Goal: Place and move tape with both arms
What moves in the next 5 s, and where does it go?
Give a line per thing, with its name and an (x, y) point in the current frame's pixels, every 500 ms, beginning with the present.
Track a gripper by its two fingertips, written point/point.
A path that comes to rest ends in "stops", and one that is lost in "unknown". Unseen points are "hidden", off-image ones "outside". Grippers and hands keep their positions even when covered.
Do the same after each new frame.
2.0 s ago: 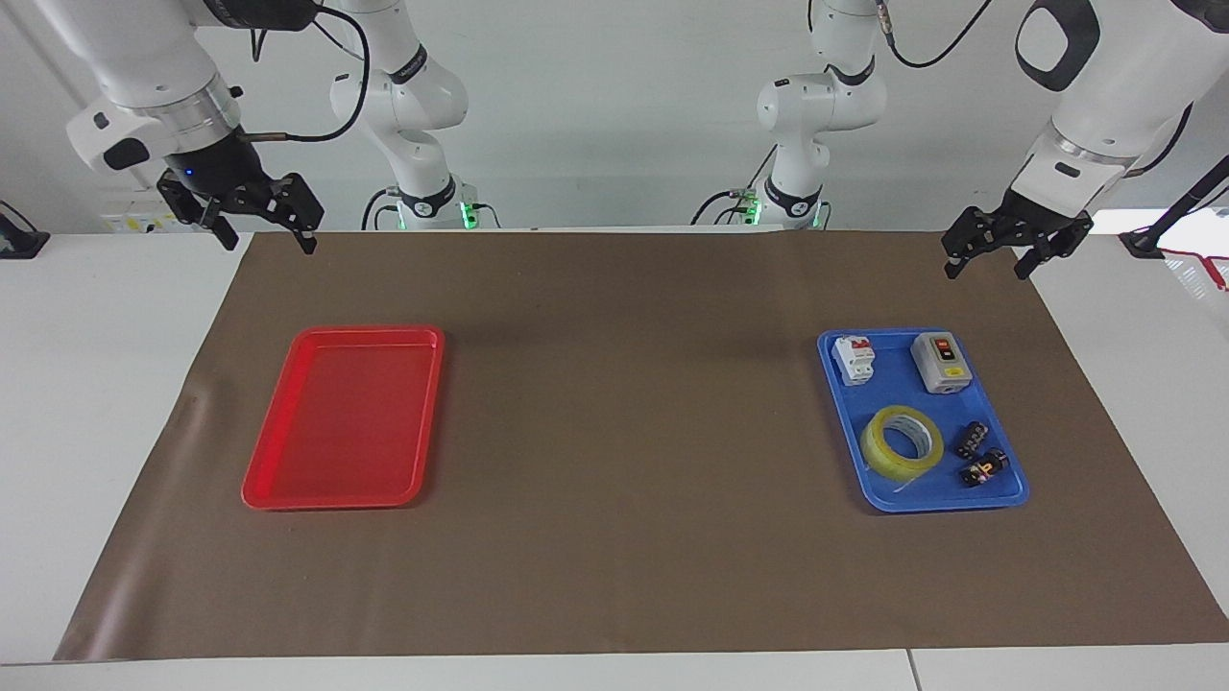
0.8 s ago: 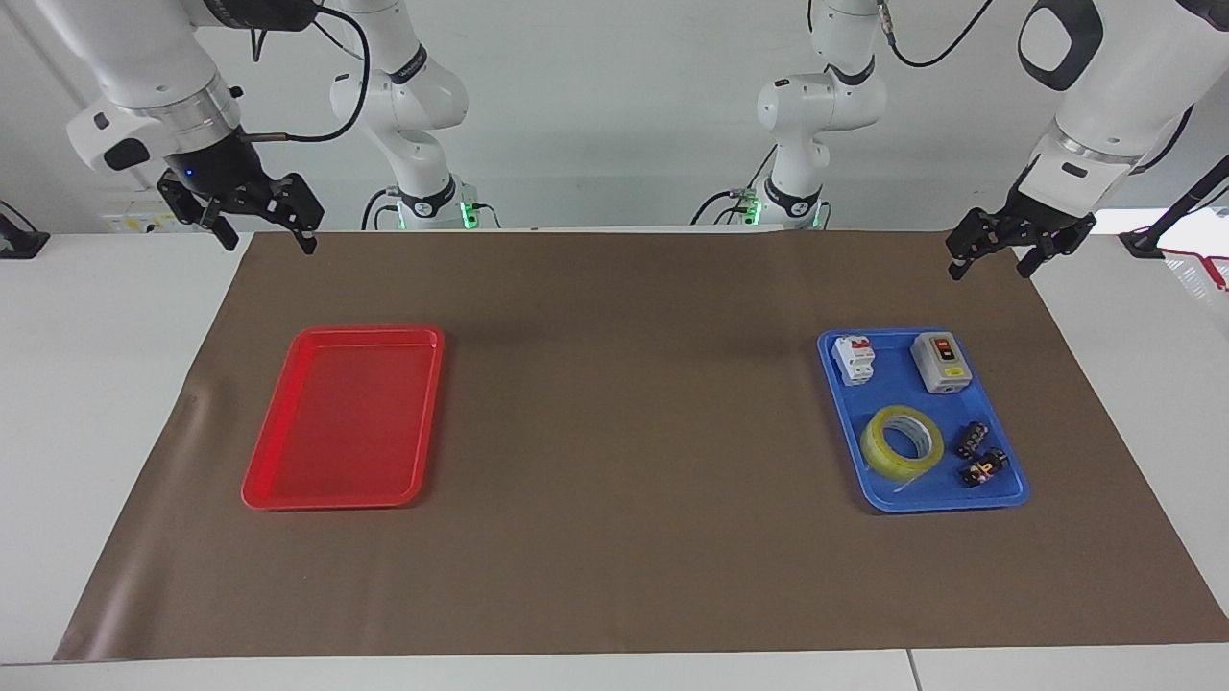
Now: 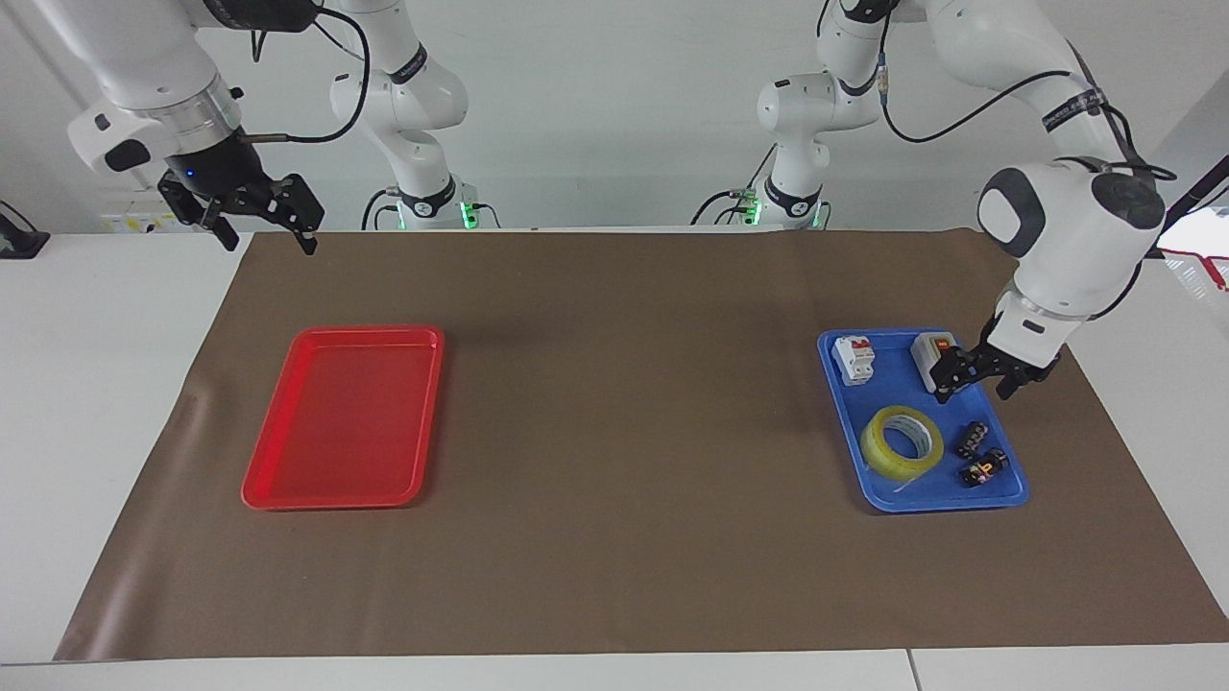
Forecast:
yellow tape roll: (903, 443) (903, 443) (903, 443) (908, 423) (841, 410) (723, 404) (631, 400) stops
robot's left gripper: (946, 397)/(1003, 392) (917, 434)/(970, 430) (912, 447)/(952, 443) (933, 432)/(945, 431) (871, 407)/(884, 406) (728, 395)/(740, 394) (650, 398)/(662, 397) (636, 402)/(677, 397) (746, 390)/(801, 375) (880, 353)/(937, 342) (953, 294)/(1014, 287)
robot's right gripper: (236, 245)/(309, 249) (236, 245)/(309, 249) (236, 245)/(309, 249) (236, 245)/(309, 249) (236, 244)/(309, 249) (236, 245)/(309, 249) (235, 244)/(308, 248) (237, 245)/(309, 249) (270, 254)/(343, 255) (461, 330)/(527, 330) (564, 377)/(621, 373)

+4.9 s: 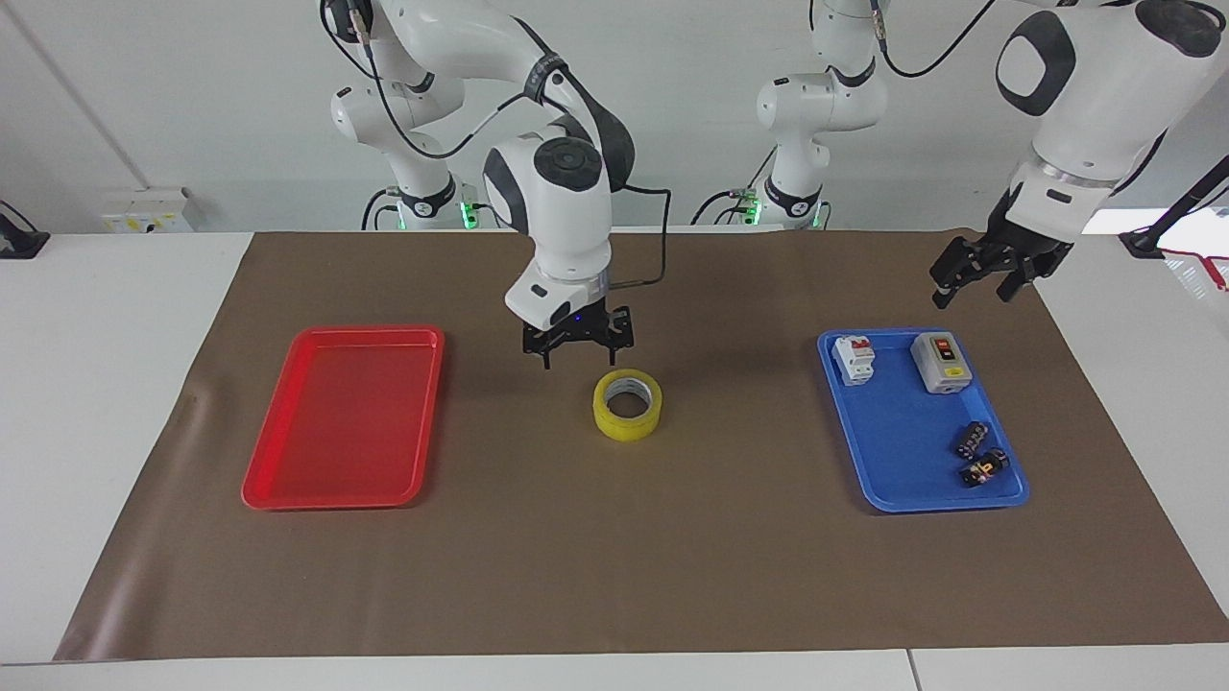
yellow tape roll: (628, 405) (628, 405) (628, 405) (627, 405) (608, 401) (494, 382) (357, 377) (335, 390) (346, 397) stops
robot's left gripper: (944, 303)/(1004, 296) (944, 284)/(1004, 279) (937, 280)/(998, 276) stops
robot's right gripper: (550, 365)/(609, 362) (570, 405)/(623, 400) (569, 411)/(620, 402) (578, 414)/(611, 409) (586, 413)/(597, 411) (467, 391)/(481, 391) (285, 386)/(300, 384) (310, 404)/(323, 401) (314, 413)/(327, 411) (314, 415)/(336, 412) (274, 401)/(337, 398)

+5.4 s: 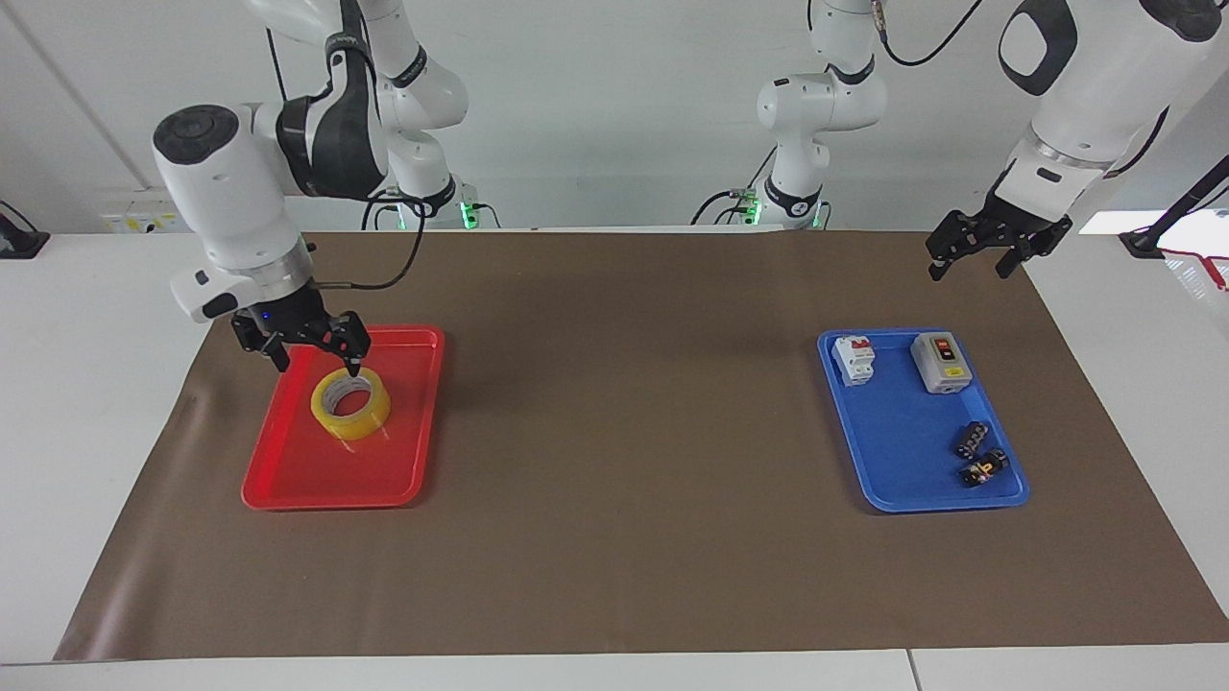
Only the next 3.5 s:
robot's right gripper: (287, 366)/(353, 371) (229, 250)/(299, 259) (236, 228)/(307, 237) (254, 228)/(327, 234) stops

